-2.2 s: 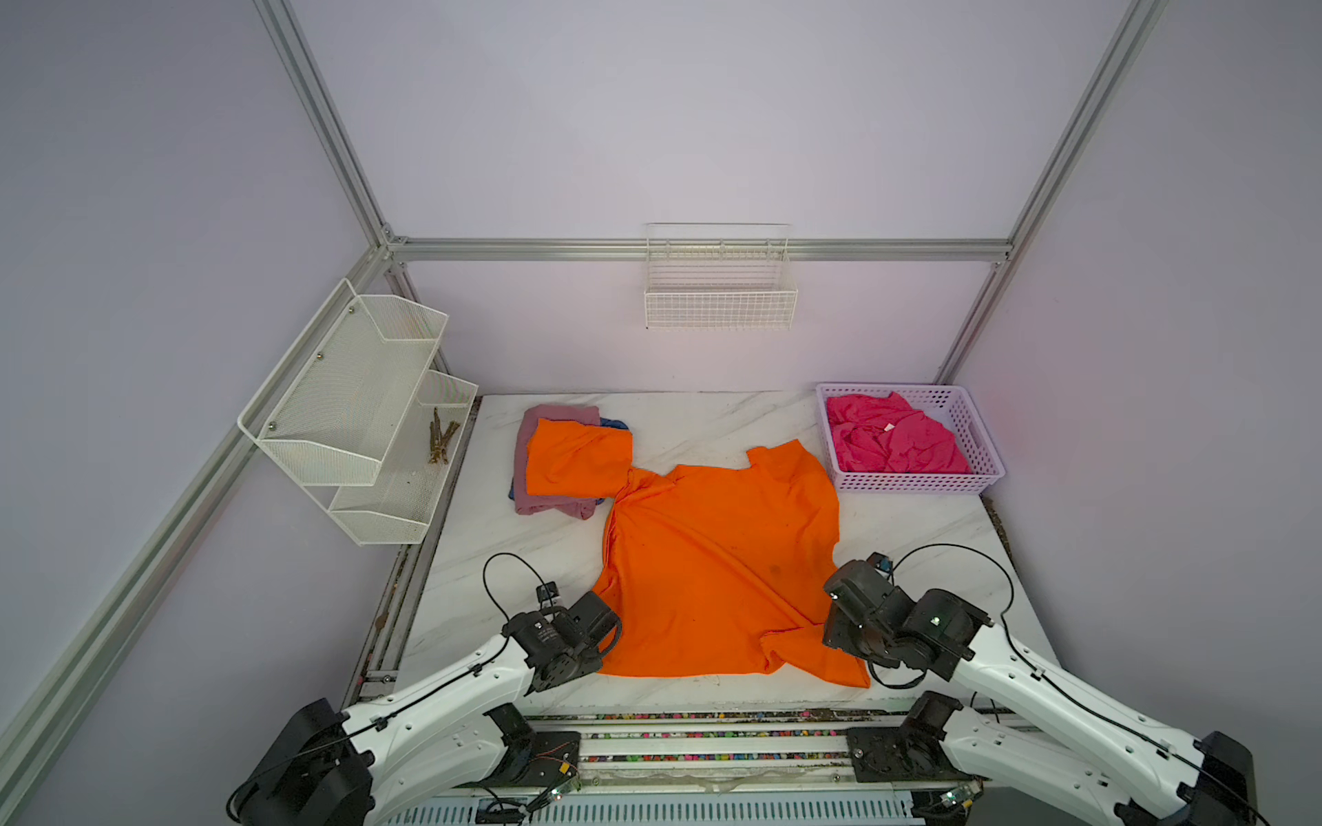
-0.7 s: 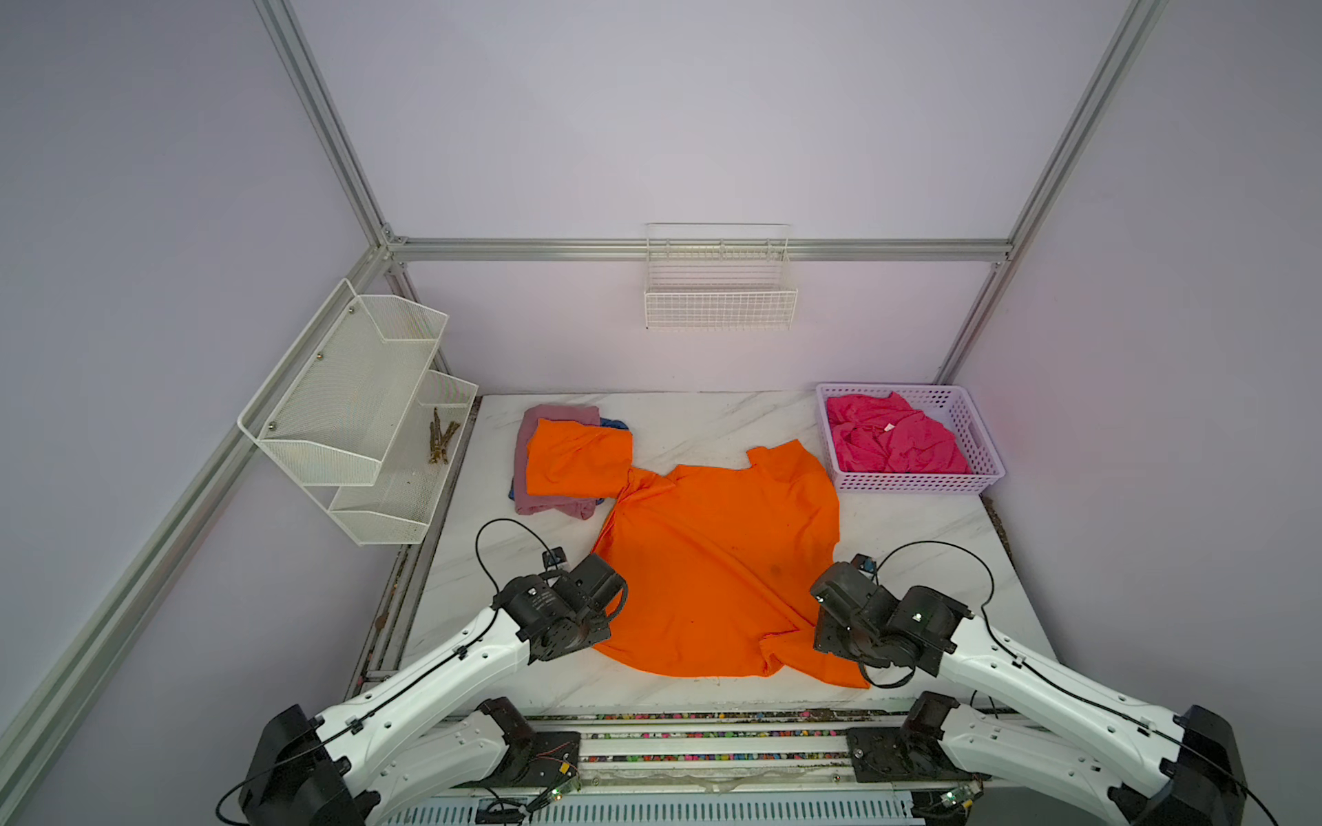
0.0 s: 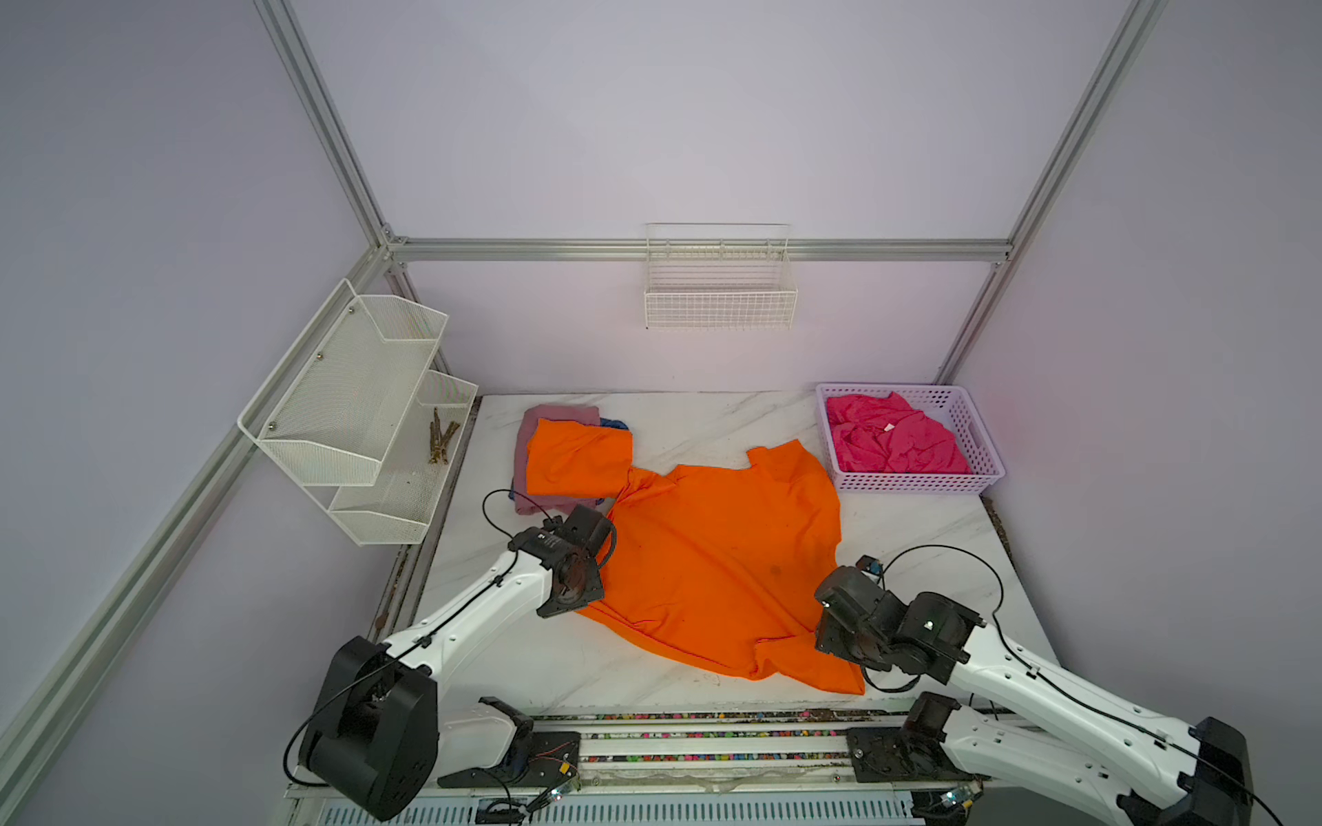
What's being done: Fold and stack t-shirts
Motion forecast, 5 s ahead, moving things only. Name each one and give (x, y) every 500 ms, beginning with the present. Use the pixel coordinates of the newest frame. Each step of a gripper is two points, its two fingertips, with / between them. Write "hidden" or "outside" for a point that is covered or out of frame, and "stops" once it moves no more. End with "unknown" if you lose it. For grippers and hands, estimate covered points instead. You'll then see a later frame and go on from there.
robot's left gripper: (572, 597)/(572, 597) (578, 568)/(578, 568) (573, 567)/(574, 567) (576, 567)/(576, 567) (576, 566)/(577, 566) (579, 563)/(579, 563) (579, 563)/(580, 563) (579, 563)/(580, 563) (579, 563)/(580, 563) (583, 551)/(583, 551) (583, 544)/(584, 544)
robot's right gripper: (817, 630)/(846, 641) (806, 644)/(836, 652) (816, 654)/(848, 660) (811, 661)/(843, 667) (814, 669)/(847, 676) (807, 675)/(837, 682) (811, 684)/(839, 692) (824, 686)/(825, 686) (816, 683)/(818, 683) (810, 660)/(811, 661) (831, 653)/(832, 653)

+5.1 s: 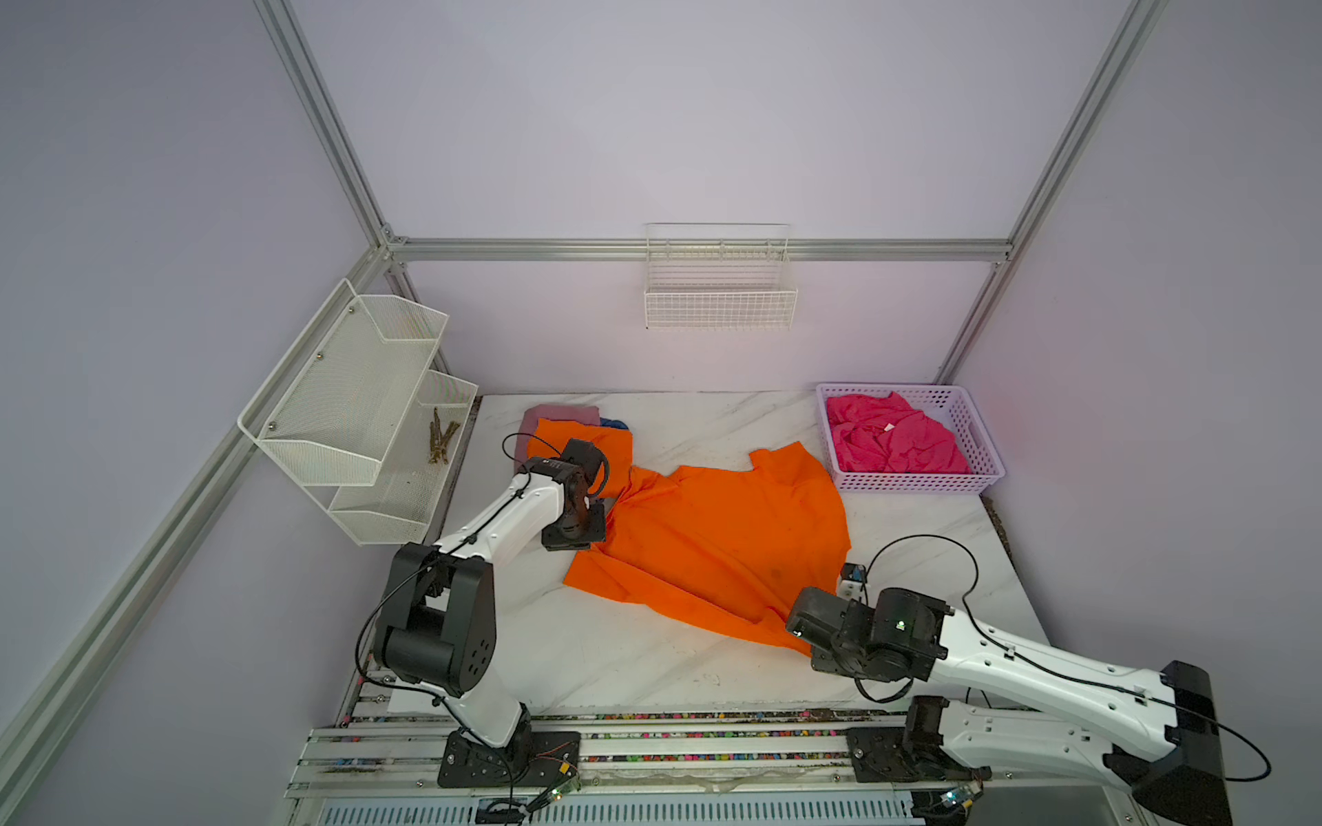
robot's right gripper: (833, 651)/(835, 652) (834, 632)/(835, 633) (834, 625)/(836, 625) (834, 642)/(835, 642) (831, 666)/(833, 666) (820, 679)/(836, 679) (805, 663)/(828, 664) (811, 656)/(833, 658) (820, 660)/(843, 663) (827, 669)/(837, 671) (824, 659)/(825, 659)

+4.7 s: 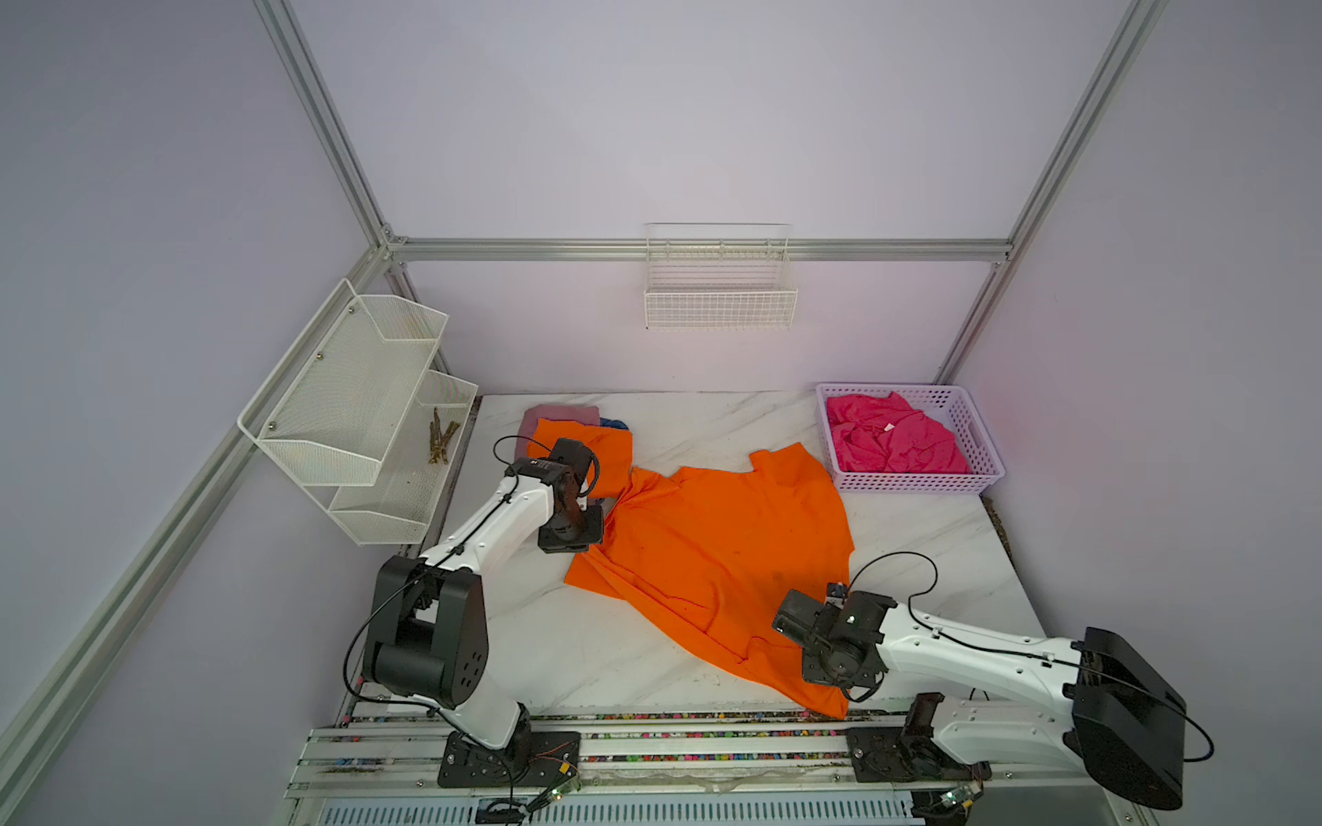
orange t-shirt: (723, 568) (723, 562) (723, 555) stops
robot's right gripper: (830, 670)/(831, 670) (814, 638)/(815, 639) (834, 616)/(835, 616) (855, 607)/(855, 607) (839, 567)/(840, 567) (825, 541)/(826, 541) (824, 524)/(825, 524) (814, 507)/(815, 507) (815, 512)/(815, 512) (830, 548)/(831, 548) (828, 556)/(829, 556)

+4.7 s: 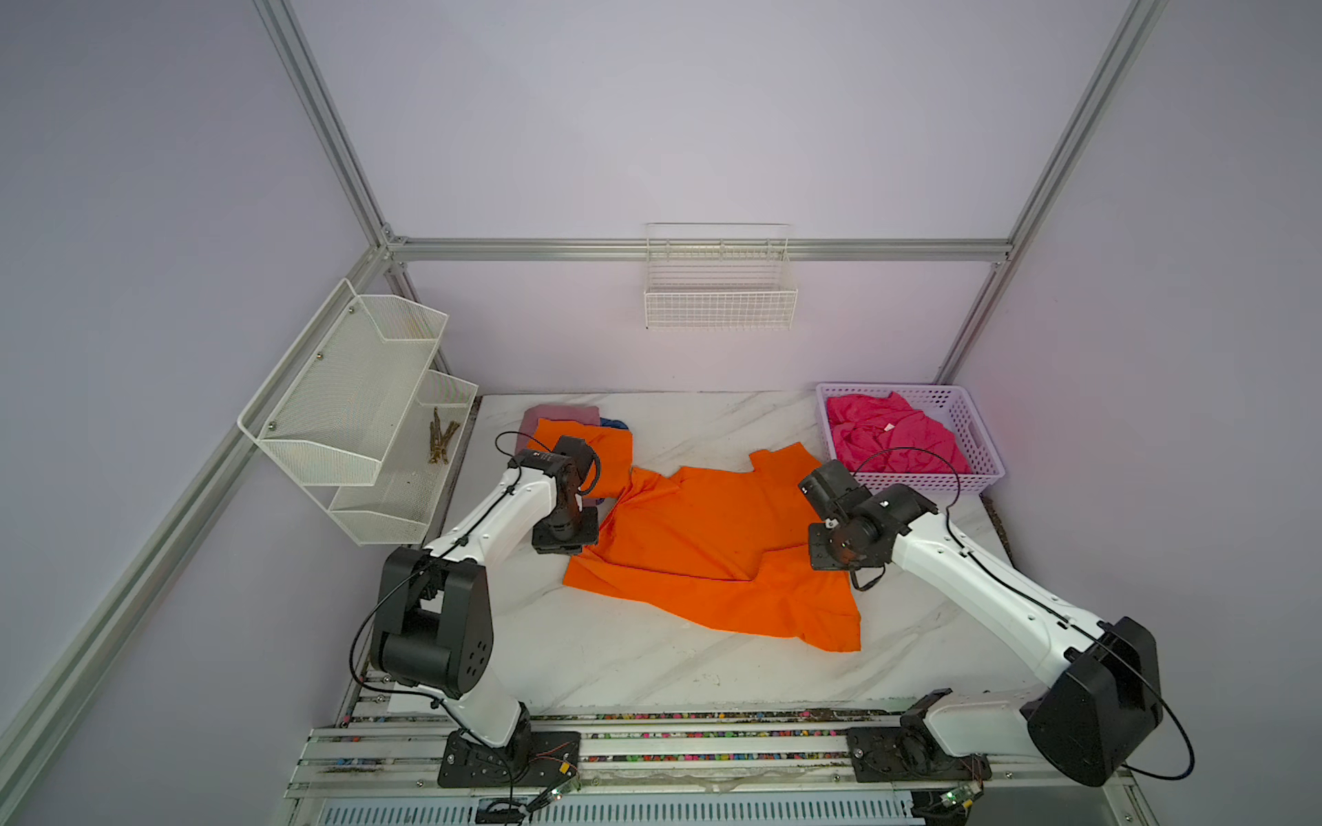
robot's right gripper: (833, 554)/(833, 554) (823, 555)/(823, 555) (820, 551)/(821, 551) (821, 548)/(821, 548) (818, 547)/(820, 547) (814, 537)/(815, 537) (828, 530)/(830, 530) (839, 519)/(840, 519) (822, 496)/(823, 496) (817, 489)/(818, 489) (819, 509)/(820, 509)

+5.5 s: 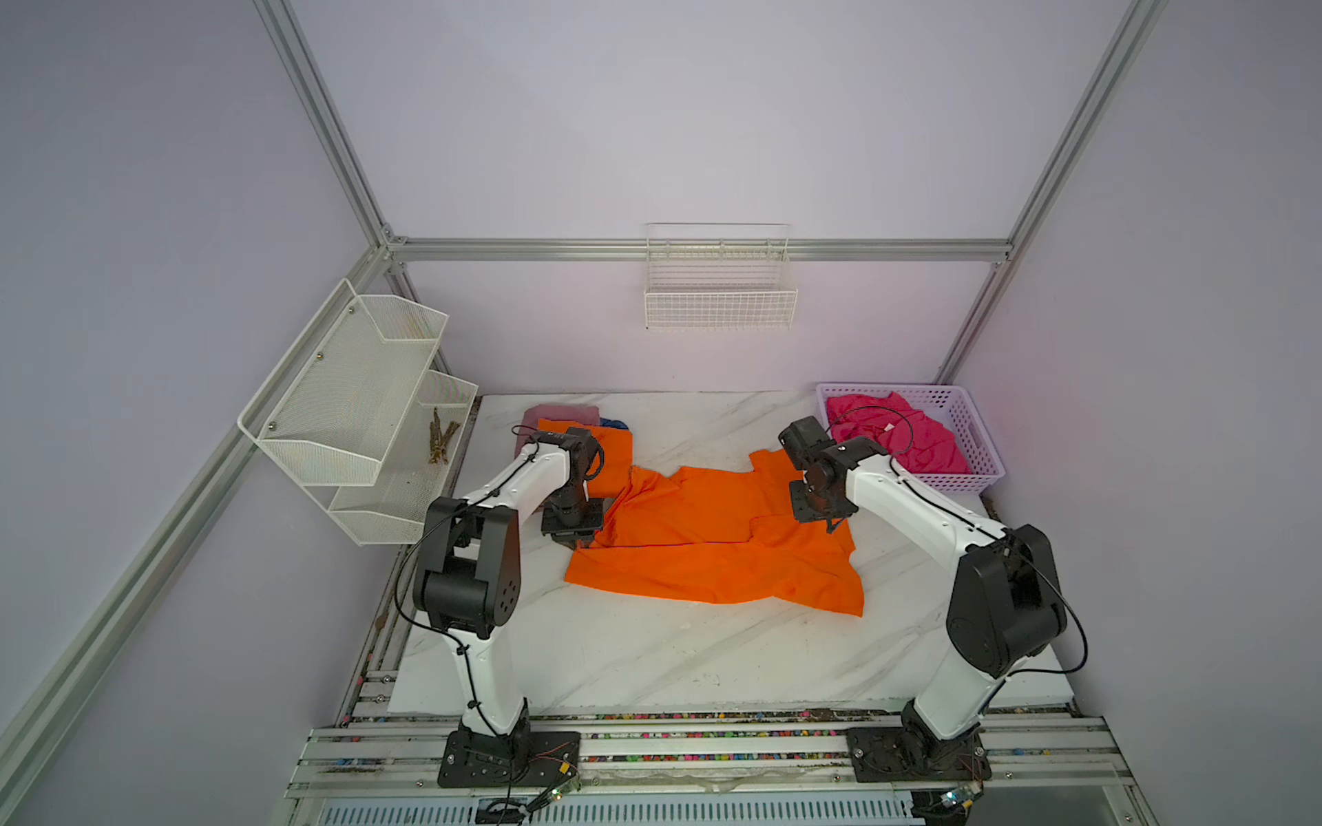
orange t-shirt: (721, 533) (721, 533) (721, 533) (721, 533) (721, 533) (721, 533) (721, 533) (723, 539) (721, 568) (722, 594) (723, 597)
robot's left gripper: (577, 548)/(589, 547) (574, 526)/(593, 524) (604, 488)/(605, 488) (645, 511)/(645, 511) (631, 527)/(631, 527) (630, 533)/(630, 533) (628, 540)/(629, 540) (625, 557)/(625, 557) (612, 598)/(612, 598) (598, 630)/(599, 630) (587, 608)/(588, 608)
robot's right gripper: (808, 509)/(831, 507) (786, 494)/(807, 493) (774, 491)/(774, 491) (761, 514)/(762, 514) (766, 525)/(767, 525) (766, 534)/(767, 534) (770, 538)/(770, 538) (771, 544)/(771, 544) (777, 564)/(777, 564) (785, 593)/(786, 593) (784, 587)/(790, 587)

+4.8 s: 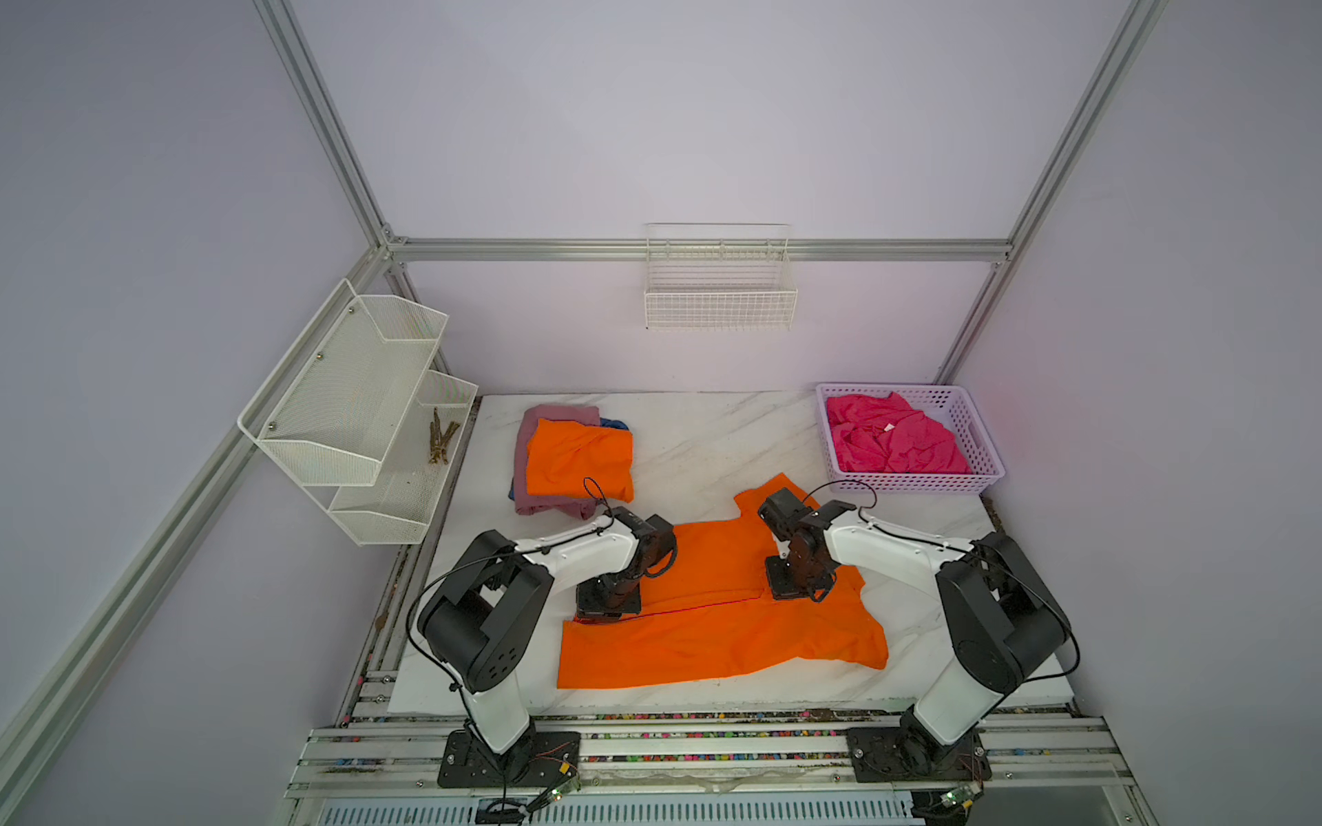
robot's left gripper: (593, 619)/(594, 619) (589, 590)/(592, 590) (594, 540)/(601, 541) (612, 532)/(618, 533) (604, 538)/(618, 541) (609, 551)/(622, 552) (609, 550)/(609, 550) (591, 543)/(597, 544) (597, 538)/(620, 539) (607, 549)/(627, 550) (610, 554)/(625, 555)
robot's right gripper: (787, 593)/(787, 593) (781, 567)/(794, 566) (784, 523)/(796, 522) stops

